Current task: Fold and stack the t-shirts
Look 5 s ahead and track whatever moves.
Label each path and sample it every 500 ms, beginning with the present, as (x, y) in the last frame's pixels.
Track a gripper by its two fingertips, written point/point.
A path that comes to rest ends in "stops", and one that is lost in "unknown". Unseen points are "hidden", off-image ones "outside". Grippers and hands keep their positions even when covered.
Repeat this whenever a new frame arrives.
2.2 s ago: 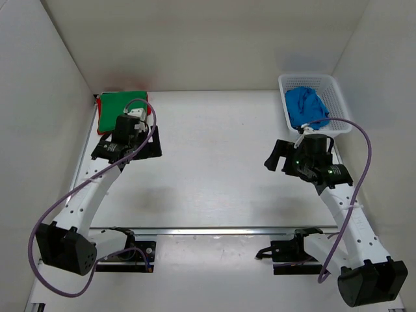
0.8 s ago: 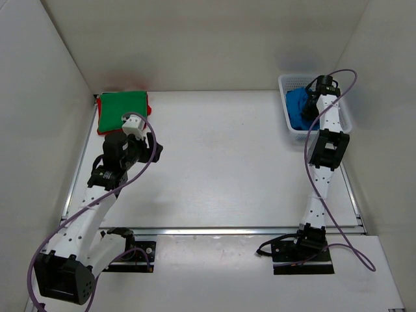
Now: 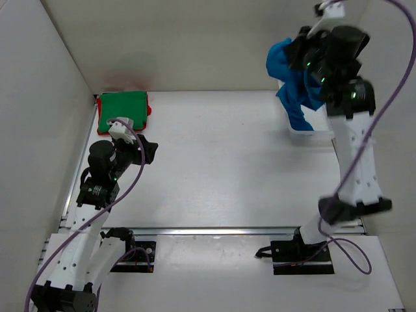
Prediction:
blue t-shirt: (298, 82) (239, 149) (231, 166) (231, 169) (231, 169) (231, 169) (231, 169) (230, 165) (222, 145) (217, 133) (218, 150)
robot's left gripper: (142, 140)/(157, 143) (140, 139)/(154, 140) (158, 142)/(172, 145) (203, 146)/(214, 148) (213, 154)/(224, 156) (217, 158)/(217, 158) (216, 158)/(216, 158) (207, 140)/(207, 140) (150, 86)/(150, 86) (118, 65)/(118, 65) (109, 66)/(109, 66)
robot's right gripper: (286, 48)/(288, 48) (236, 93)/(238, 93) (223, 137)/(230, 136) (243, 154)/(250, 153) (255, 161)/(262, 162) (266, 163)/(275, 165) (267, 162)/(273, 163) (268, 156)/(270, 157) (299, 105)/(301, 105) (343, 91)/(345, 92) (339, 92)/(342, 92)

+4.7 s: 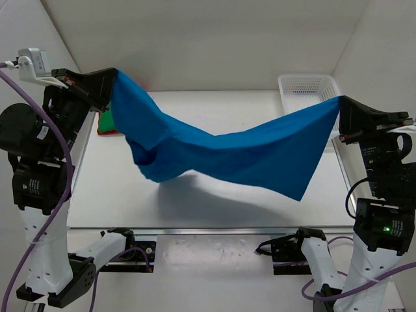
blue t-shirt: (221, 144) (216, 156) (212, 161) (212, 159) (212, 159) (212, 159) (212, 159) (212, 159) (212, 161) stops
robot's left gripper: (114, 66)/(114, 66) (120, 69)/(120, 69) (155, 90)/(161, 88) (148, 122)/(158, 119) (147, 186)/(157, 184) (150, 200)/(160, 199) (147, 203)/(159, 201) (156, 207)/(156, 207) (158, 209)/(158, 209) (153, 210)/(153, 210) (149, 195)/(149, 195)
robot's right gripper: (342, 92)/(344, 92) (325, 84)/(327, 85) (276, 87)/(280, 88) (277, 108)/(287, 110) (277, 166)/(287, 169) (283, 174)/(295, 179) (283, 177)/(297, 182) (284, 191)/(298, 195) (285, 194)/(287, 194) (283, 191)/(285, 191) (285, 185)/(287, 186)

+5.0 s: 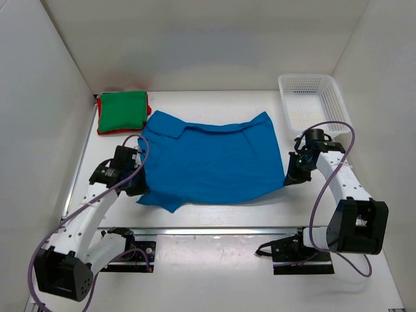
blue t-shirt: (209, 162) (209, 154) (208, 151) (208, 150) (208, 150) (208, 150) (208, 150) (206, 154) (205, 159) (202, 166) (202, 166)
robot's left gripper: (148, 191)/(148, 191) (145, 175)/(145, 175) (146, 160)/(146, 160) (142, 140)/(149, 138) (146, 167)/(151, 166) (152, 166)/(152, 166) (149, 156)/(158, 153) (160, 168)/(166, 166) (156, 181)/(162, 179) (149, 174)/(154, 173) (142, 134)/(149, 132)
robot's right gripper: (285, 183)/(287, 184) (284, 167)/(286, 167) (282, 152)/(283, 152) (278, 146)/(283, 147) (268, 160)/(272, 161) (265, 173)/(267, 174) (262, 172)/(265, 172) (249, 169)/(250, 169) (246, 176)/(247, 176) (244, 187)/(246, 187) (244, 151)/(247, 151)

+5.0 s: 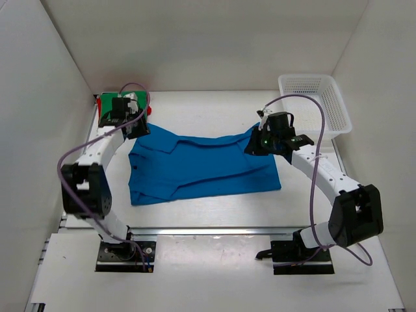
robot's left gripper: (142, 134)/(149, 132) (140, 139)/(147, 138) (138, 142)/(145, 141) (140, 143)/(144, 142) (143, 142)/(143, 142) (144, 136)/(144, 136) (144, 130)/(144, 130) (144, 138)/(144, 138) (139, 154)/(139, 154) (138, 166)/(138, 166) (138, 178)/(139, 178)
robot's right gripper: (244, 151)/(247, 151) (248, 150)/(250, 150) (246, 133)/(255, 133) (250, 127)/(260, 129) (255, 126)/(264, 128) (257, 123)/(259, 124) (259, 125)/(261, 125) (266, 130)/(267, 130) (274, 143)/(276, 143) (277, 150)/(278, 150) (277, 157)/(279, 158)

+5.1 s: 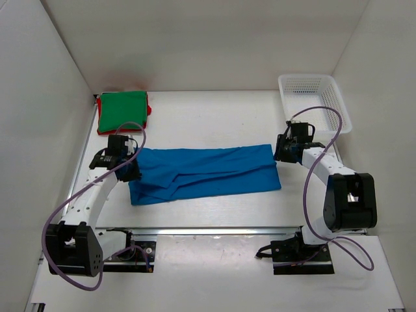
blue t-shirt: (203, 174) (203, 174) (205, 172) (211, 164) (207, 161) (207, 161) (207, 161) (207, 161) (206, 169) (205, 156) (204, 149)
robot's left gripper: (137, 177)/(140, 177) (136, 169)/(141, 167) (165, 175)/(166, 174) (189, 132)/(189, 132) (194, 120)/(195, 120) (189, 131)/(196, 129) (175, 211)/(182, 210) (187, 218)/(187, 218) (180, 225)/(180, 225) (179, 192)/(179, 192) (173, 148)/(180, 144)
robot's right gripper: (275, 157)/(283, 158) (264, 146)/(265, 146) (257, 156)/(259, 157) (238, 194)/(240, 194) (217, 199)/(219, 199) (214, 182)/(221, 181) (233, 206)/(241, 206) (233, 211)/(234, 211) (235, 227)/(237, 227) (231, 196)/(232, 196) (229, 142)/(235, 143)

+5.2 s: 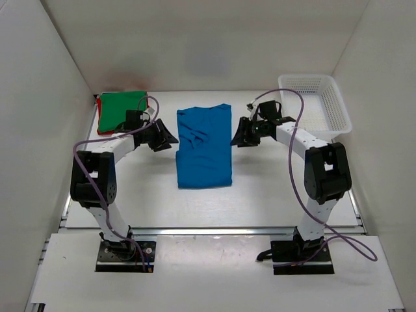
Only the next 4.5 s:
blue t-shirt: (204, 147) (204, 147) (205, 150) (205, 162) (205, 157) (205, 148) (205, 148) (202, 149) (178, 131) (155, 115)
robot's left gripper: (171, 146)/(178, 142) (169, 191)/(177, 186) (183, 181)/(183, 181) (177, 205)/(177, 205) (177, 145)/(178, 144) (169, 140)/(177, 133) (173, 148)/(187, 145) (181, 147)/(181, 147) (167, 114)/(168, 114) (139, 97)/(140, 97)
robot's right gripper: (231, 145)/(237, 146) (232, 187)/(239, 190) (227, 180)/(228, 180) (229, 209)/(231, 209) (232, 141)/(234, 142) (234, 128)/(241, 131) (242, 141)/(248, 144) (247, 137)/(253, 139) (245, 143)/(250, 145) (245, 158)/(249, 159)

